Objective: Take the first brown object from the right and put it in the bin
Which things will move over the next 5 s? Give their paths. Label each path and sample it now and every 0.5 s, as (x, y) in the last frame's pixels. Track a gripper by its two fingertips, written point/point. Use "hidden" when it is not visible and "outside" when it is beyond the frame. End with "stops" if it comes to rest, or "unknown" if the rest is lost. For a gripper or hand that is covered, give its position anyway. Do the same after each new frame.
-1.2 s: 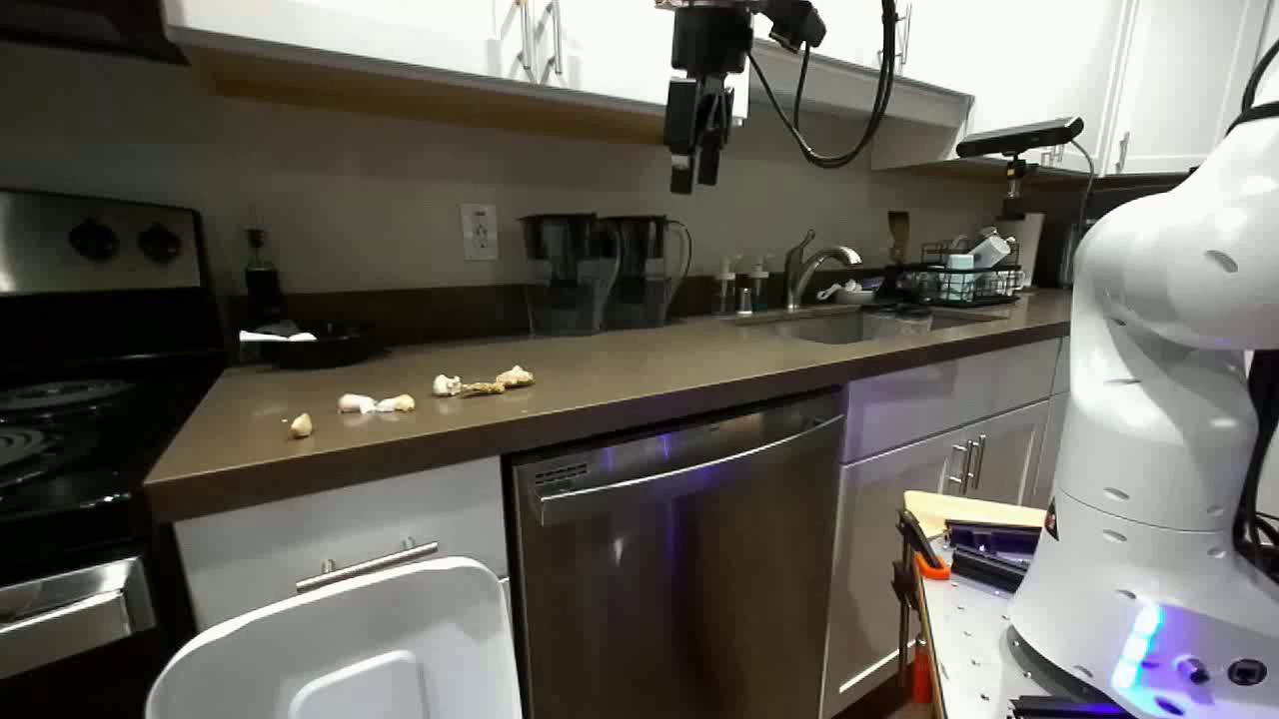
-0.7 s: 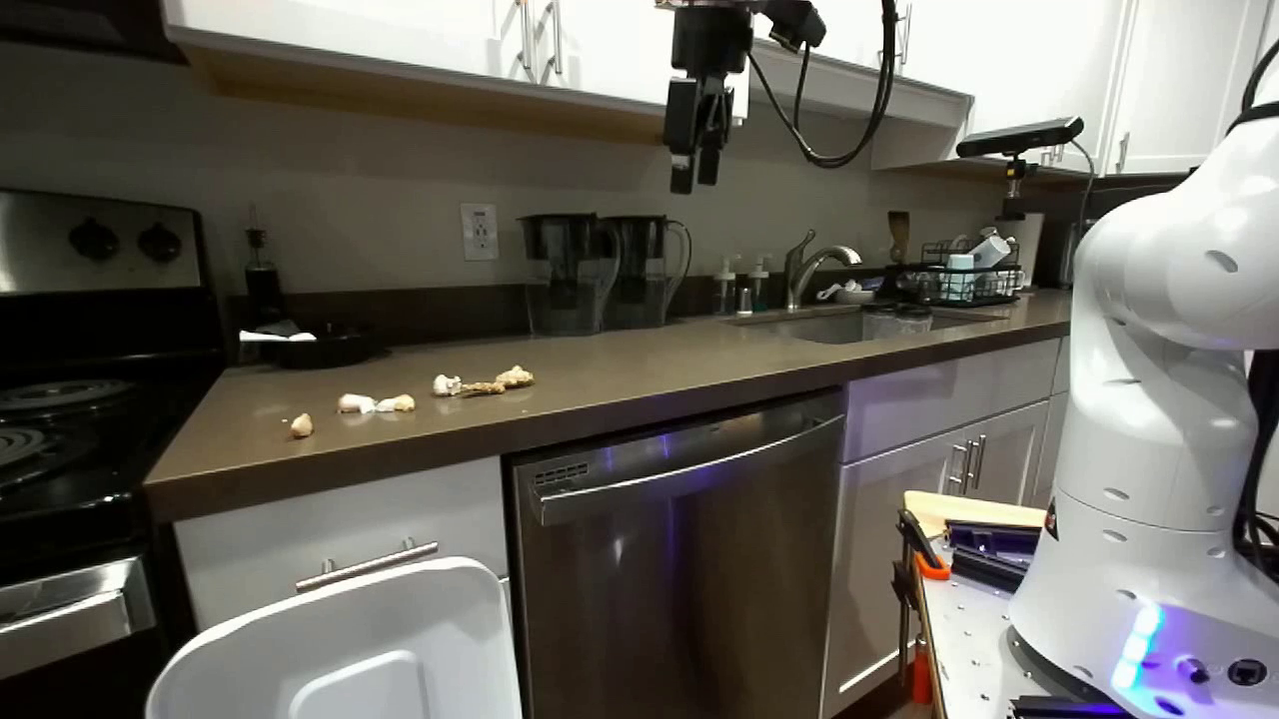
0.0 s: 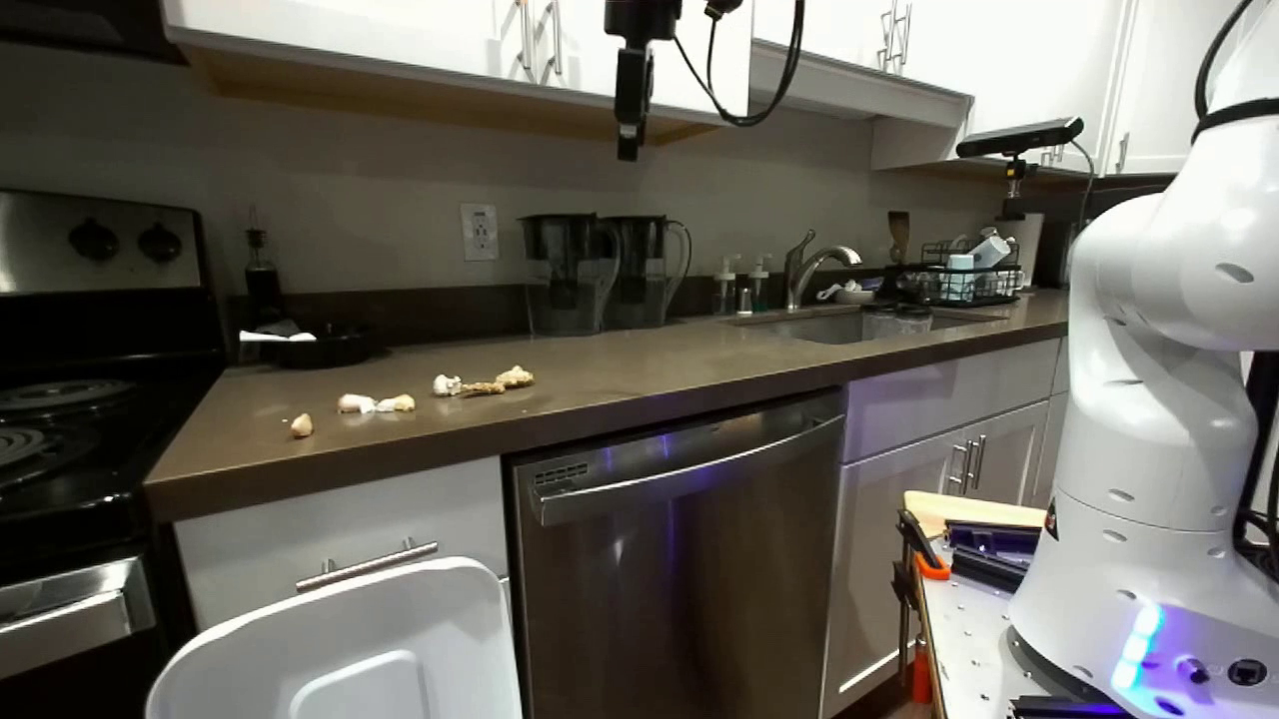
gripper: (634, 146)/(626, 160) (522, 169)/(528, 181) (490, 239)/(511, 250) (503, 298)/(527, 311) (505, 330)/(528, 347) (505, 358)/(525, 377) (502, 376)/(511, 386) (494, 370)/(496, 371) (490, 352)/(499, 356) (506, 362)/(525, 372) (505, 370)/(526, 383)

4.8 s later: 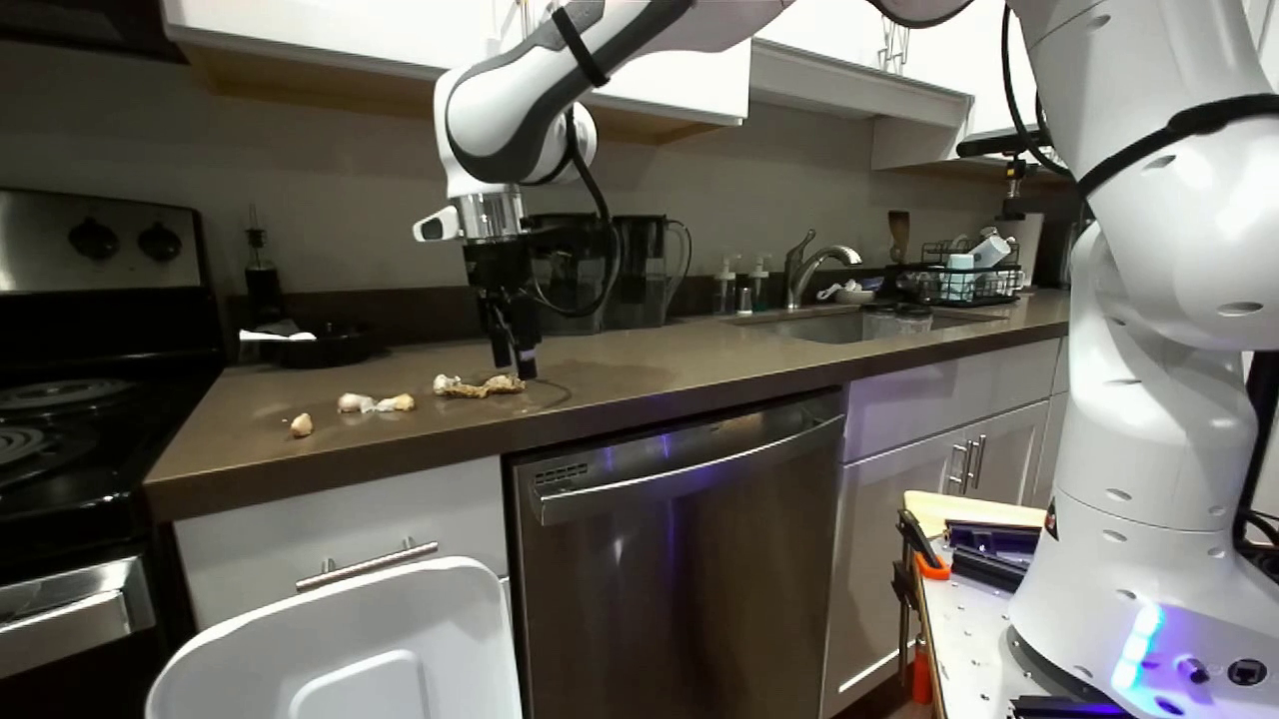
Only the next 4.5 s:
brown chicken bone: (486, 387) (479, 388) (478, 389) (472, 388) (452, 377) (424, 361) (397, 346) hidden hidden hidden
gripper: (506, 368)/(527, 380) (504, 375)/(525, 390) (503, 386)/(518, 397) (503, 384)/(510, 390) (498, 381)/(505, 387) (476, 348)/(487, 352) (437, 341)/(450, 346) (393, 352)/(411, 355) (348, 356)/(390, 357) (334, 325)/(403, 323)

